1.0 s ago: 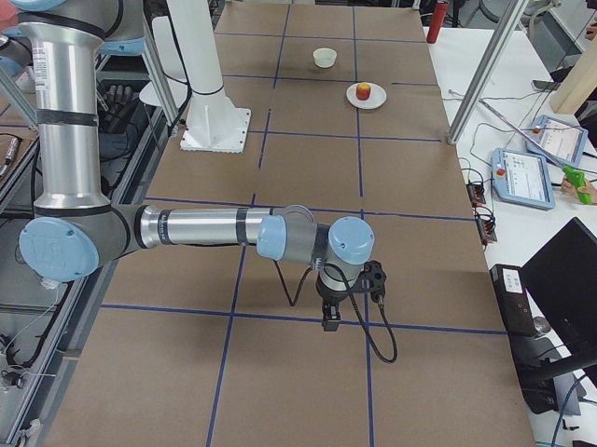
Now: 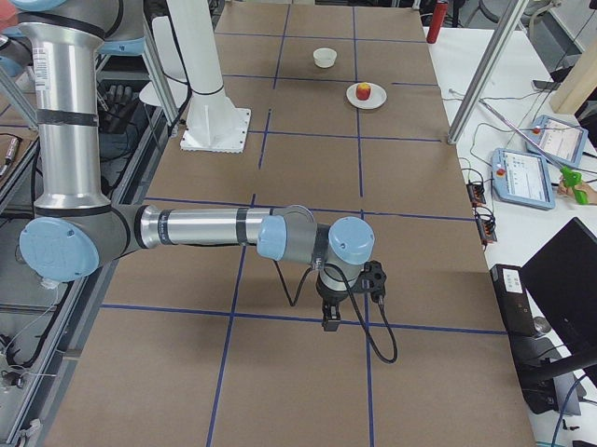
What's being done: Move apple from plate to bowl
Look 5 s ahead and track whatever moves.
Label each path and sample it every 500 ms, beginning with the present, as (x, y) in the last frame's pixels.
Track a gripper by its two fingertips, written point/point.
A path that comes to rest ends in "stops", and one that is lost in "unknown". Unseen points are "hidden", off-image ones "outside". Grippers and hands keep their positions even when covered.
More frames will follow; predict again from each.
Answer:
red-yellow apple: (363, 91) (363, 91) (363, 91) (363, 91) (363, 91) (363, 91) (364, 89) (369, 81) (364, 69) (345, 50) (329, 37)
right gripper: outside (355, 34)/(355, 31) (359, 48)/(359, 44) (364, 71)/(364, 64) (368, 90)/(368, 81) (365, 94)/(365, 86) (364, 95)/(364, 87) (369, 87)/(369, 79) (363, 74)/(363, 67) (343, 56)/(343, 48) (326, 42)/(326, 35)

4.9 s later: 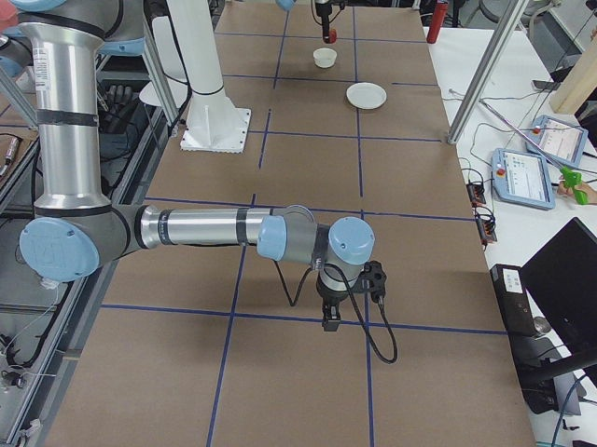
red-yellow apple: (329, 35) (328, 41) (327, 47) (327, 52) stops
right gripper: (326, 41)/(326, 34) (325, 47)/(325, 40) (324, 53)/(324, 46) (325, 53)/(325, 47) (334, 41)/(334, 34) (344, 28)/(343, 21) outside outside outside outside outside

